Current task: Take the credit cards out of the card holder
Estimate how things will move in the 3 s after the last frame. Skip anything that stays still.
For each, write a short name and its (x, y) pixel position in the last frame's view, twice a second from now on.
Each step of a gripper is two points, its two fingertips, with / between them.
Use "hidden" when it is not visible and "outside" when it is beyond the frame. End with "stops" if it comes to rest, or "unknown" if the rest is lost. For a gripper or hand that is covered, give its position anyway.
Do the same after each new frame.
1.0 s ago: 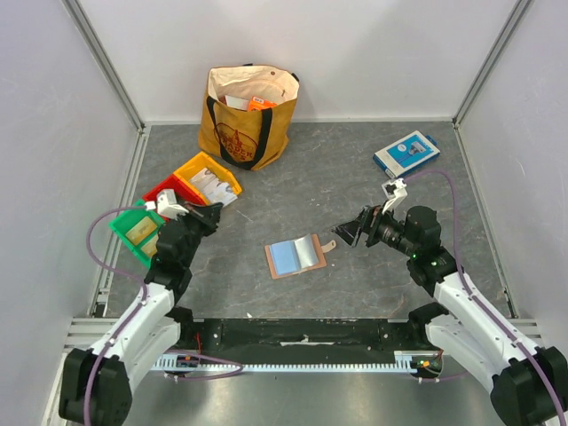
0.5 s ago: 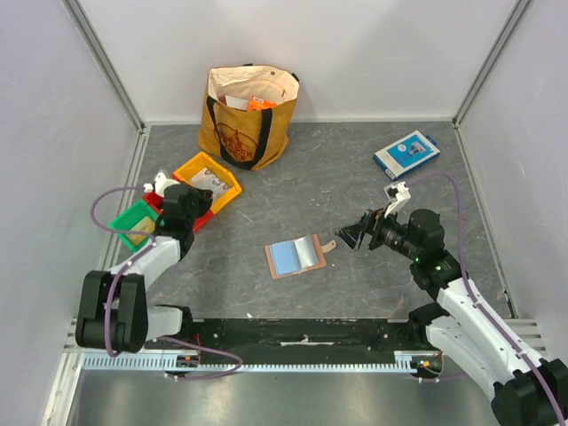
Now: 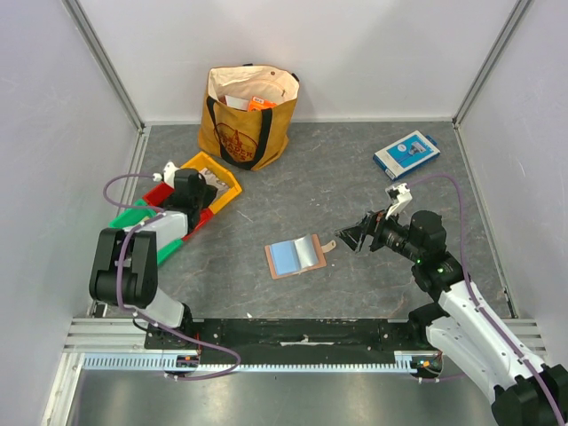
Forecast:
robot's left gripper: (214, 188)/(214, 188) (216, 191)/(222, 183) (208, 192)/(225, 177) (204, 191)/(228, 179) (156, 206)/(183, 196) (150, 230)/(178, 223) (150, 230)/(179, 223)
robot's right gripper: (336, 231)/(355, 224) (338, 234)/(356, 227) (343, 231)/(363, 224) (376, 218)/(405, 217) (430, 211)/(464, 222) (447, 217)/(481, 229) (446, 216)/(480, 229)

